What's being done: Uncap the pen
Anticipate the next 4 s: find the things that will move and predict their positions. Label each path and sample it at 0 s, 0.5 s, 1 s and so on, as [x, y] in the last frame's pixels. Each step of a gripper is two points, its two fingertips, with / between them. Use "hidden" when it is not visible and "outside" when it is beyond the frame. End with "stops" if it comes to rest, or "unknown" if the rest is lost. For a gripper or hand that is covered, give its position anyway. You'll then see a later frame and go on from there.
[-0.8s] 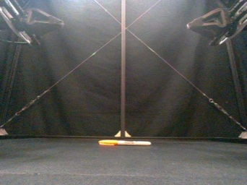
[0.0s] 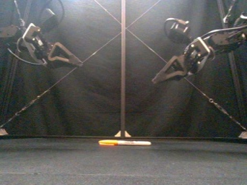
marker pen with orange cap: [125, 143] [125, 143] [125, 143] [124, 140] [117, 119] [106, 91] [101, 79] stops
robot's left gripper: [74, 61]/[73, 61] [77, 75]/[75, 73] [77, 77]/[75, 73] [77, 76]/[75, 73] [81, 75]/[78, 67] [81, 77]/[80, 68] [79, 80]/[80, 69] [79, 79]/[80, 68] [79, 75]/[79, 69]
robot's right gripper: [156, 75]/[155, 75] [136, 114]/[136, 116] [135, 129]/[137, 130] [138, 134]/[138, 134] [126, 101]/[126, 102] [118, 82]/[118, 85] [116, 72]/[116, 75] stops

